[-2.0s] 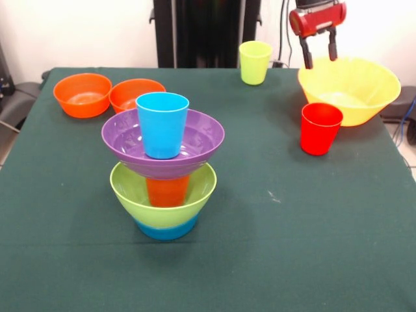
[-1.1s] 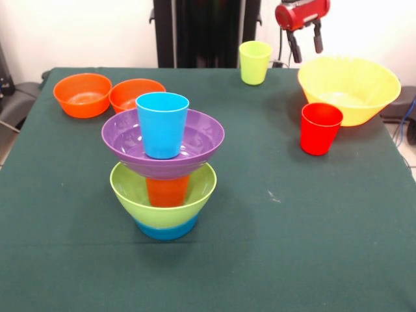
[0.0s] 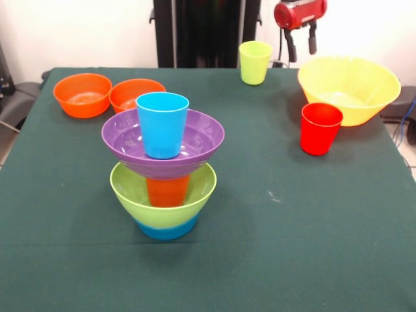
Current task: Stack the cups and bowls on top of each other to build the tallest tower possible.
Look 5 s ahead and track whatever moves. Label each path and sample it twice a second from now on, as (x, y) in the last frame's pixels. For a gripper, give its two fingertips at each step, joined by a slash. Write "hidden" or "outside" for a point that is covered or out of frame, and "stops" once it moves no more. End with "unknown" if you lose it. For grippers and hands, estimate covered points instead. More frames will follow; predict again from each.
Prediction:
large yellow bowl: (349, 90) (349, 90) (349, 90) (349, 90) (349, 90) (344, 87) (335, 80) (335, 80) (333, 64) stops
gripper: (314, 53)/(299, 59) (308, 57)/(294, 62) (313, 62)/(297, 67) (316, 64)/(300, 69) (314, 73)/(299, 77) (305, 77)/(290, 82) (298, 81)/(284, 85) (299, 82)/(285, 86) (294, 83)/(290, 84) stops

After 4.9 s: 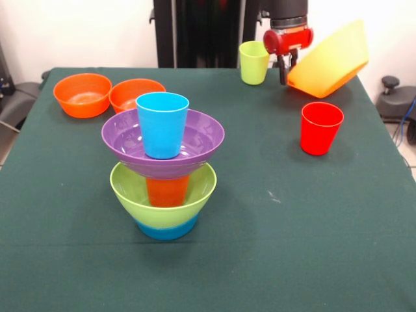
large yellow bowl: (331, 61) (321, 78) (301, 75) (290, 72) (261, 62) (241, 50) (244, 27) (240, 14) (247, 2) (247, 0) (239, 0)
gripper: (292, 81)/(289, 82) (279, 61)/(279, 61) (273, 47)/(273, 47) (267, 42)/(267, 42) (237, 27)/(237, 27) (208, 8)/(208, 8) outside outside outside outside outside

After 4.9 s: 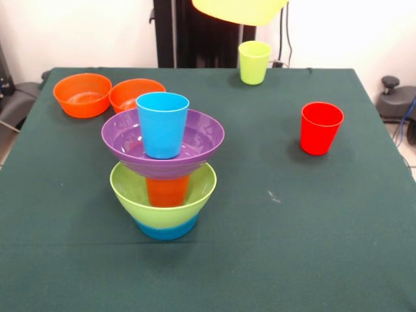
large yellow bowl: (241, 0) (229, 0) (213, 0) (198, 0) (183, 0) (161, 5) (147, 13) (149, 18) (156, 18) (158, 22) (159, 33)
gripper: outside outside outside outside outside outside outside outside outside outside (99, 9)/(99, 9)

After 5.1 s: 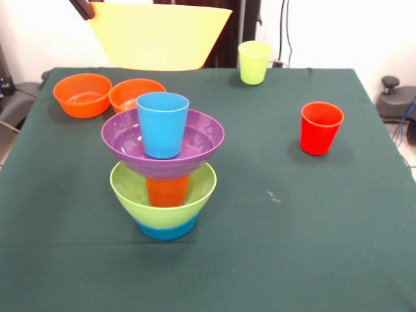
large yellow bowl: (159, 36) (161, 39) (161, 39) (170, 40) (171, 38) (162, 35) (159, 37) (161, 39) (158, 41) (154, 45) (155, 47)
gripper: (99, 10)/(99, 10) (101, 14)/(101, 14) (101, 14)/(101, 14) (112, 15)/(112, 15) (110, 10)/(110, 10) (94, 7)/(94, 7) (94, 8)/(94, 8) (96, 10)/(96, 10) (94, 12)/(94, 12) (89, 16)/(89, 16) (90, 18)/(90, 18)

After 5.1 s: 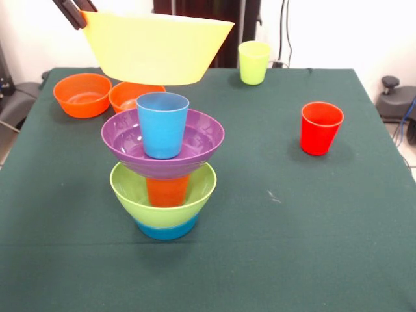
large yellow bowl: (156, 47) (159, 48) (161, 49) (162, 49) (164, 49) (167, 50) (174, 56) (181, 62) (175, 67) (170, 70) (166, 74)
gripper: (91, 18)/(91, 18) (95, 19)/(95, 19) (96, 19)/(96, 19) (98, 19)/(98, 19) (100, 19)/(100, 19) (103, 20)/(103, 20) (113, 32)/(113, 32) (120, 39)/(120, 39) (115, 42)/(115, 42) (104, 44)/(104, 44) (102, 47)/(102, 47)

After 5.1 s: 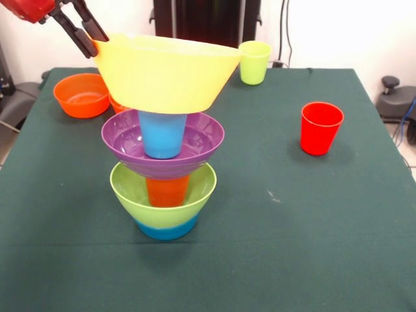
large yellow bowl: (165, 74) (174, 70) (166, 68) (164, 68) (165, 70) (166, 70) (167, 71) (168, 71) (168, 71) (138, 68) (106, 72)
blue cup: (162, 125) (162, 125) (162, 125) (162, 125) (163, 125) (164, 123) (164, 122) (165, 121) (165, 121) (148, 114) (134, 119)
purple bowl: (163, 143) (163, 143) (163, 143) (163, 143) (163, 143) (163, 142) (163, 141) (164, 140) (164, 140) (153, 136) (144, 135)
orange cup: (167, 184) (167, 184) (167, 184) (167, 184) (167, 184) (167, 184) (167, 183) (168, 182) (168, 181) (163, 176) (160, 175)
gripper: (103, 48)/(103, 48) (118, 49)/(118, 49) (112, 47)/(112, 47) (108, 45)/(108, 45) (109, 50)/(109, 50) (113, 53)/(113, 53) (118, 56)/(118, 56) (119, 57)/(119, 57) (119, 57)/(119, 57) (131, 46)/(108, 67) (131, 46)/(108, 67)

